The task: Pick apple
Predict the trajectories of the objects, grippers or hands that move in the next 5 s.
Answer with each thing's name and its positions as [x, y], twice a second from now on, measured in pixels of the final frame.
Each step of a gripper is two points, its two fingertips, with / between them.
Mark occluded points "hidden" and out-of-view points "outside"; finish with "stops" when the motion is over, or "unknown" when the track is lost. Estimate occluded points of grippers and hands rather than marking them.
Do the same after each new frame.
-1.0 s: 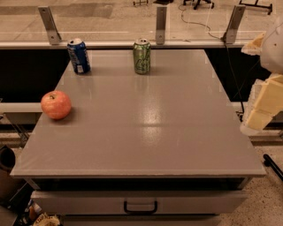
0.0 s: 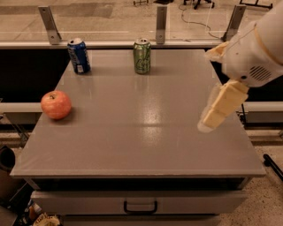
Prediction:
robot gripper: [203, 128]/[207, 55] [169, 125]/[174, 60] [144, 120]/[149, 60] [137, 117]/[142, 60] [123, 112]/[128, 60] [106, 109]/[110, 61] [93, 113]/[98, 67] [79, 118]/[83, 72] [65, 123]/[69, 76] [57, 123]/[61, 82] [51, 118]/[57, 91]

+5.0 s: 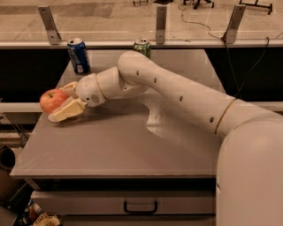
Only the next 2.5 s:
red apple: [55, 103] [53, 104] [51, 104] [50, 102] [44, 89] [40, 79]
robot gripper: [51, 118]/[57, 91] [49, 118]/[55, 93] [48, 119]/[54, 94] [47, 116]/[53, 91] [42, 104]/[48, 78] [38, 95]/[43, 68]

